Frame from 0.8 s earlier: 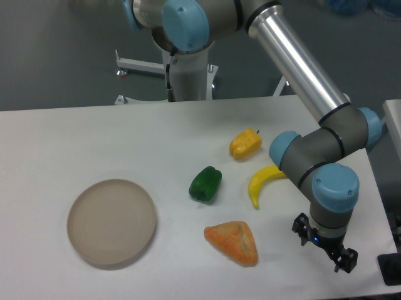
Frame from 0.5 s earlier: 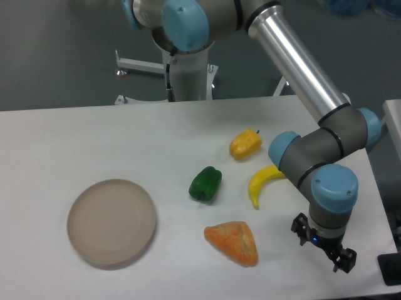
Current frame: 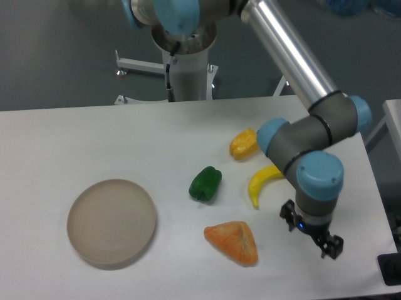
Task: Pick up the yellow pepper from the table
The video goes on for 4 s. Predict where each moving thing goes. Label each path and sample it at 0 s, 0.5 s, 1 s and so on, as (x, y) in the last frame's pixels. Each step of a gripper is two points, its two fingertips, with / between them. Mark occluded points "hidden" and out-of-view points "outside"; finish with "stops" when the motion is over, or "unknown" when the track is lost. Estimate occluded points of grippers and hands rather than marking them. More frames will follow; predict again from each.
yellow bell pepper: (245, 144) (245, 144) (245, 144) (245, 144) (245, 144) (245, 144) (243, 143) (253, 151) (266, 172)
gripper: (324, 256)/(294, 231) (298, 203)/(272, 179) (269, 154)/(248, 131) (259, 145)/(238, 124) (256, 147)/(236, 126) (255, 147)/(235, 125) (253, 145)/(239, 130) (263, 149)/(252, 139) (277, 173)/(265, 162)

